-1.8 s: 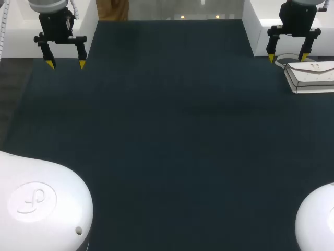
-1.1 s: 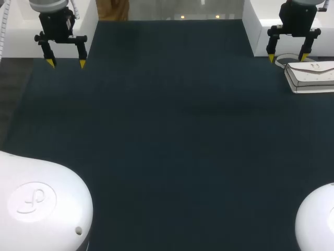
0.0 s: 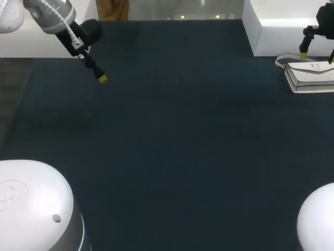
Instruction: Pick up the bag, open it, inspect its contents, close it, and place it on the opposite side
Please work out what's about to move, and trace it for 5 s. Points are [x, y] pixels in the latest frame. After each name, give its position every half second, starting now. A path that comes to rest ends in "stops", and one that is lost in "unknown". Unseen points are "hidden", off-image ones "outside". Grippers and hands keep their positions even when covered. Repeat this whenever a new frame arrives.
robot's left gripper: [96, 70] [108, 82] [114, 85] [120, 87] stops
robot's right gripper: [317, 59] [330, 62] outside outside outside outside outside outside outside outside outside

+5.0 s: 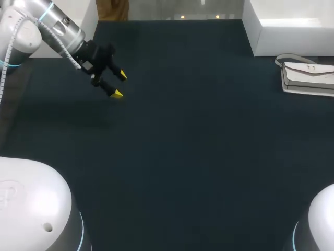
white handbag: [309, 77] [308, 77] [305, 77] [299, 80] [289, 85] [278, 87] [266, 91] [262, 93] [262, 93] [259, 92] [255, 92]
robot's right gripper: outside outside outside [331, 82] [319, 86] [316, 87] [295, 90] [292, 94] [292, 92] [289, 93] [283, 90]

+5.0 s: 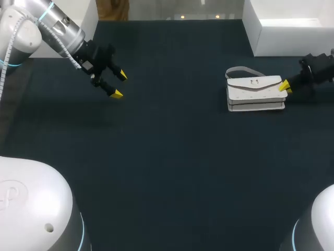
white handbag: [255, 92] [247, 92] [238, 92] [222, 96] [210, 97] [197, 99] [186, 99] [178, 98] [171, 99] stops
robot's right gripper: [283, 90] [282, 90] [265, 90] [248, 94] [236, 100] [228, 100] [213, 99] [204, 100] [197, 98] [199, 98] [209, 91]

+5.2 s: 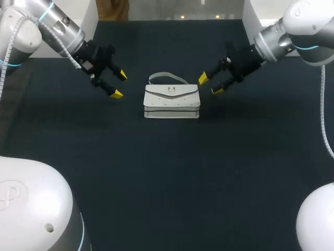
robot's left gripper: [121, 85] [122, 82] [122, 73] [128, 73] [129, 75] [136, 75] [138, 76] [140, 77] [142, 77] [143, 78] [146, 79]
robot's right gripper: [210, 86] [206, 84] [205, 86] [195, 93] [191, 97] [189, 101] [189, 104] stops

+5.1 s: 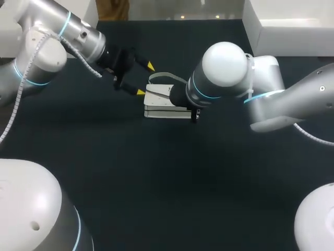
robot's left gripper: [146, 80] [152, 86] [155, 88] [158, 89] [159, 90] stops

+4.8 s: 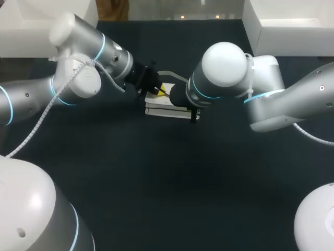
robot's left gripper: [162, 91] [160, 82] [159, 78] [156, 76] [157, 79] [160, 80] [160, 81] [163, 79] [163, 80] [164, 80] [164, 74]

